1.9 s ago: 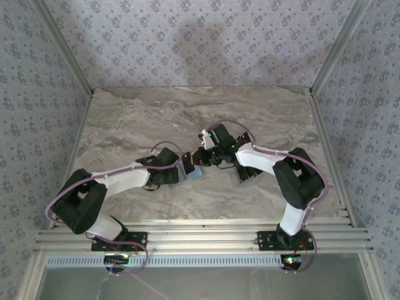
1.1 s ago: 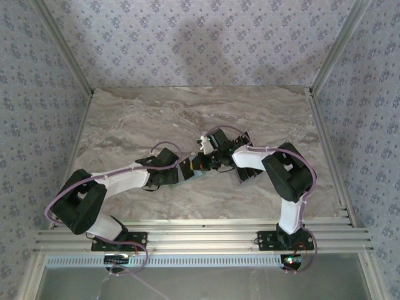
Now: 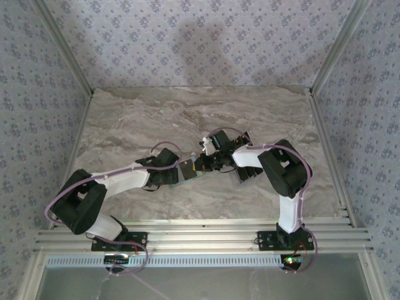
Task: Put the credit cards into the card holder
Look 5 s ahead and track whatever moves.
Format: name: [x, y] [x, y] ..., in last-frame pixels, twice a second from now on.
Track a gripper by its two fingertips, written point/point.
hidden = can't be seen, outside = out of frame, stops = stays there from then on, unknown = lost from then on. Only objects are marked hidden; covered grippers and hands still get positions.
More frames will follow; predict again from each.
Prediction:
black credit card: [188, 169] [188, 168] [188, 167] [187, 168] [186, 170] [184, 171] [182, 173] [180, 174] [179, 174] [178, 174] [175, 175]
robot's left gripper: [153, 178]/[172, 176] [153, 178]/[172, 176] [153, 178]/[172, 176] [153, 178]/[172, 176] [152, 178]/[171, 176] [152, 178]/[171, 176] [151, 178]/[170, 176] [139, 174]/[159, 169] [135, 185]/[155, 179] [138, 186]/[158, 181] [139, 185]/[159, 181]
robot's right gripper: [194, 168]/[194, 168] [194, 167]/[194, 167] [193, 166]/[194, 166] [193, 167]/[194, 167] [192, 170]/[192, 170] [189, 171]/[189, 171] [185, 173]/[186, 173] [184, 166]/[190, 166] [190, 169]/[190, 169] [189, 174]/[190, 174] [184, 177]/[184, 177]

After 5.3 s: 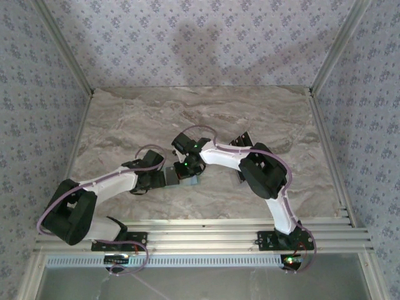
pale green card holder with clear sleeves: [178, 175] [186, 174] [187, 174] [187, 174] [186, 175] [186, 175] [185, 175] stops
robot's left gripper: [140, 185]/[159, 181] [138, 185]/[158, 180] [138, 184]/[158, 179] [141, 183]/[160, 178] [141, 183]/[160, 178] [141, 183]/[161, 178] [142, 183]/[161, 178] [141, 182]/[161, 178] [143, 175]/[162, 171] [149, 178]/[168, 173] [147, 183]/[167, 179]
robot's right gripper: [181, 178]/[181, 177] [192, 174]/[192, 174] [188, 170]/[188, 170] [186, 171]/[186, 171] [180, 177]/[180, 177] [186, 169]/[187, 169] [186, 175]/[186, 175] [183, 176]/[183, 176] [183, 165]/[190, 164] [189, 168]/[196, 165] [188, 171]/[196, 168]

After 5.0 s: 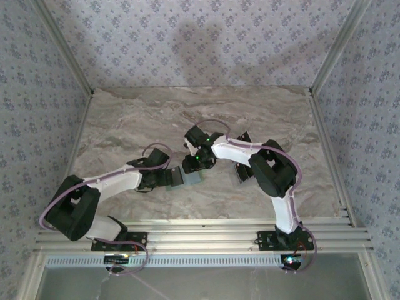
robot's left gripper: [147, 183]/[167, 179] [147, 178]/[167, 175] [158, 176]/[178, 175] [159, 173]/[179, 172] [161, 179]/[181, 179] [168, 176]/[187, 178] [165, 177]/[185, 179] [163, 180]/[182, 181] [162, 180]/[182, 181] [161, 176]/[181, 177] [146, 179]/[166, 177]
robot's right gripper: [187, 171]/[196, 169] [182, 172]/[191, 171] [180, 171]/[190, 171] [182, 170]/[192, 170] [179, 172]/[189, 173] [178, 172]/[189, 173] [178, 172]/[189, 173] [183, 167]/[193, 168] [183, 171]/[193, 172] [179, 172]/[189, 173] [167, 172]/[178, 173]

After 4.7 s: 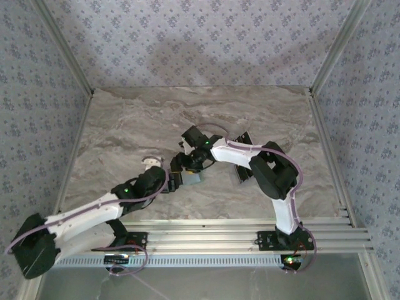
black credit card: [241, 171] [241, 171] [241, 171] [241, 171] [241, 171] [241, 171] [240, 171] [234, 162] [220, 161] [205, 163] [190, 165]
robot's left gripper: [155, 176]/[175, 176] [143, 181]/[163, 178] [140, 182]/[161, 178] [144, 177]/[166, 173] [146, 177]/[168, 174] [146, 177]/[168, 174] [146, 178]/[168, 174] [146, 179]/[168, 176] [146, 183]/[168, 181] [146, 183]/[167, 180] [140, 181]/[161, 177]
robot's right gripper: [173, 171]/[184, 172] [167, 173]/[177, 174] [174, 161]/[185, 161] [229, 159]/[238, 157] [242, 167]/[248, 165] [242, 170]/[247, 169] [242, 170]/[242, 170] [237, 160]/[237, 160] [206, 159]/[206, 159] [191, 164]/[191, 164] [190, 165]/[191, 165]

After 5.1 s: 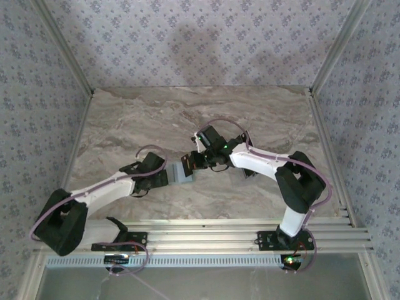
black credit card: [187, 165] [185, 166] [182, 167] [180, 168] [178, 168] stops
robot's right gripper: [190, 165]/[190, 165] [187, 165]/[188, 165] [186, 166]/[186, 166] [184, 168]/[184, 168] [182, 167]/[182, 167] stops

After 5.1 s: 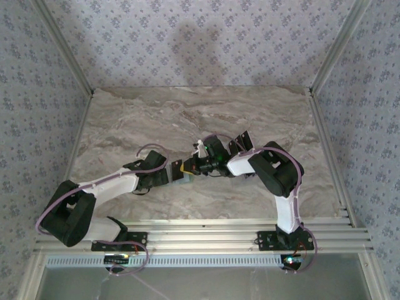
black credit card: [177, 170] [176, 171] [176, 171] [177, 171] [177, 172] [176, 172] [176, 172] [174, 172] [171, 173] stops
robot's left gripper: [140, 182]/[161, 177] [140, 182]/[161, 177] [140, 182]/[161, 177] [140, 182]/[161, 177] [140, 182]/[161, 177] [140, 182]/[161, 177] [140, 182]/[161, 177] [140, 182]/[161, 177] [140, 182]/[161, 177] [132, 183]/[152, 175] [126, 191]/[146, 182]

